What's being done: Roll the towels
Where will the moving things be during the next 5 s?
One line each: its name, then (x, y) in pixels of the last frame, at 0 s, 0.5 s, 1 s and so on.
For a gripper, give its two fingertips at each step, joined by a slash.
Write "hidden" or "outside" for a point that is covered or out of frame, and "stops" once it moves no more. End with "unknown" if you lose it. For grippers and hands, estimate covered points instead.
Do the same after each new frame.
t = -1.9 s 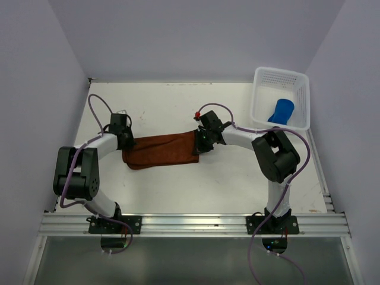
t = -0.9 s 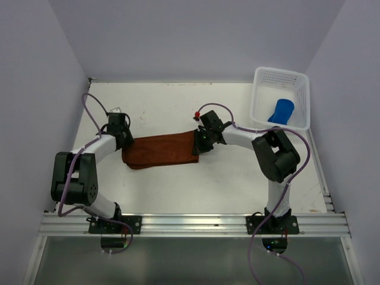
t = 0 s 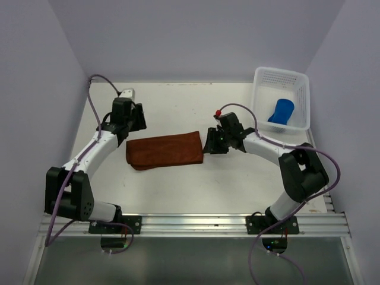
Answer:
brown towel: (164, 151) (164, 151) (164, 151) (165, 151) (167, 152) (169, 153) stops
robot's left gripper: (134, 124)/(145, 122) (185, 114)/(194, 115) (200, 128)/(208, 130) (196, 135)/(203, 138) (199, 137)/(200, 137) (203, 138)/(203, 138) (209, 134)/(209, 134) (207, 134)/(207, 134) (203, 134)/(203, 134) (200, 136)/(200, 136) (198, 137)/(198, 137)
robot's right gripper: (203, 152)/(210, 153) (203, 158)/(208, 160) (200, 157)/(203, 158) (200, 159)/(200, 160) (201, 161)/(201, 161) (205, 164)/(205, 164) (211, 163)/(211, 163) (208, 161)/(208, 161) (203, 162)/(203, 162) (200, 163)/(200, 163) (196, 159)/(201, 159)

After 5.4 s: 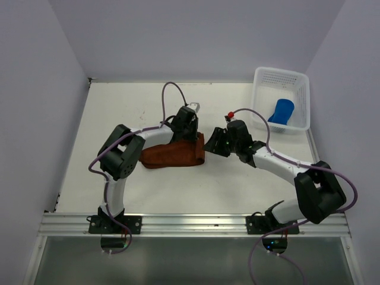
brown towel: (172, 152) (172, 152) (172, 153) (174, 155) (177, 158) (177, 158) (177, 158) (176, 160) stops
robot's left gripper: (197, 137)/(197, 137) (197, 137)/(197, 137) (195, 137)/(195, 137) (194, 137)/(194, 137) (194, 135)/(197, 135) (192, 129)/(196, 129) (196, 129)/(201, 129) (195, 131)/(200, 131) (195, 134)/(198, 134) (202, 138)/(202, 138) (199, 148)/(199, 148)
robot's right gripper: (203, 148)/(210, 150) (199, 155)/(206, 158) (198, 158)/(203, 160) (200, 161)/(200, 161) (211, 160)/(211, 160) (213, 161)/(213, 161) (208, 160)/(209, 160) (200, 162)/(201, 162) stops

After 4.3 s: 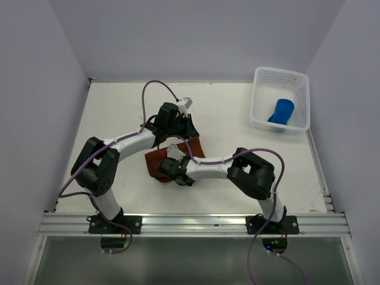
brown towel: (175, 160) (175, 161) (176, 164) (175, 165) (175, 166) (175, 166) (174, 166) (174, 167) (174, 169) (173, 170) (170, 171)
robot's left gripper: (198, 135)/(199, 135) (201, 144)/(201, 144) (197, 149)/(197, 149) (196, 149)/(196, 149) (195, 149)/(195, 149) (195, 149)/(195, 149) (194, 149)/(194, 149) (192, 139)/(192, 139) (189, 137)/(189, 137) (187, 137)/(187, 137) (186, 137)/(186, 137)
robot's right gripper: (199, 164)/(199, 164) (200, 164)/(200, 164) (201, 166)/(203, 163) (195, 164)/(202, 159) (202, 163)/(211, 161) (201, 162)/(211, 161) (202, 167)/(204, 167) (202, 171)/(202, 171) (205, 169)/(206, 169) (196, 172)/(196, 172) (191, 176)/(191, 176)

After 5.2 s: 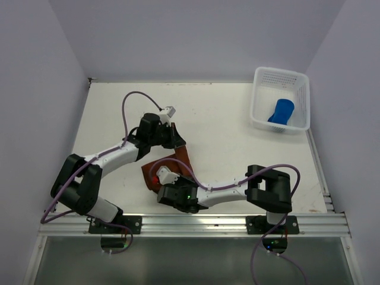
robot's left gripper: (186, 143)/(186, 143) (187, 153)/(187, 153) (181, 165)/(181, 165) (182, 164)/(182, 164) (182, 164)/(182, 164) (182, 164)/(182, 164) (182, 161)/(182, 161) (180, 152)/(180, 152) (175, 149)/(175, 149) (172, 138)/(172, 138) (169, 136)/(169, 136)
robot's right gripper: (188, 177)/(188, 176) (184, 179)/(185, 179) (184, 181)/(184, 181) (182, 178)/(188, 172) (185, 169)/(198, 164) (185, 177)/(197, 173) (188, 177)/(191, 176) (190, 175)/(191, 175) (196, 174)/(197, 174) (196, 172)/(197, 172) (187, 179)/(187, 179)

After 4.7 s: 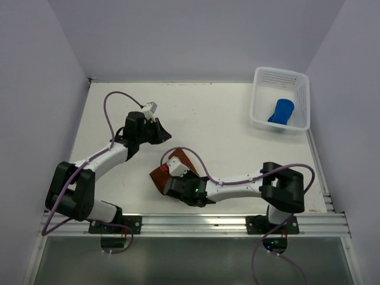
brown towel: (174, 173) (169, 175) (165, 177) (164, 179) (164, 179) (163, 179) (163, 179) (163, 179) (167, 177) (174, 173) (174, 176)
robot's left gripper: (171, 136)/(171, 136) (168, 137)/(168, 137) (166, 143)/(166, 143) (172, 157)/(172, 157) (166, 165)/(166, 165) (165, 165)/(165, 165) (165, 165)/(165, 165) (165, 165)/(165, 165) (165, 166)/(165, 166) (167, 146)/(167, 146) (174, 151)/(174, 151)
robot's right gripper: (194, 174)/(194, 174) (182, 184)/(182, 183) (176, 186)/(176, 185) (175, 187)/(176, 187) (175, 188)/(175, 187) (170, 186)/(177, 177) (179, 177)/(192, 171) (173, 185)/(185, 181) (179, 184)/(179, 184) (188, 180)/(189, 180) (182, 184)/(182, 184)

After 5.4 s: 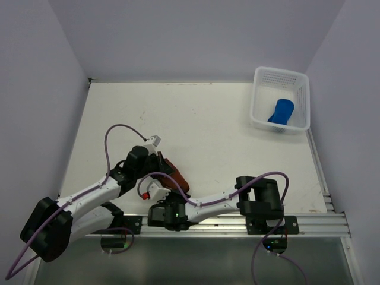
brown towel: (173, 178) (174, 180) (174, 180) (175, 180) (177, 180) (178, 180) (181, 181) stops
robot's left gripper: (174, 170)/(174, 170) (171, 176)/(171, 176) (171, 176)/(171, 176) (171, 176)/(171, 176) (172, 175)/(172, 175) (175, 166)/(175, 166) (179, 158)/(179, 158) (177, 169)/(177, 169) stops
robot's right gripper: (180, 188)/(180, 188) (180, 194)/(189, 184) (178, 181)/(191, 173) (176, 188)/(186, 184) (177, 189)/(178, 189) (188, 185)/(188, 185) (191, 186)/(191, 185) (190, 186)/(192, 185) (179, 185)/(194, 174) (176, 189)/(190, 177) (178, 187)/(194, 174)

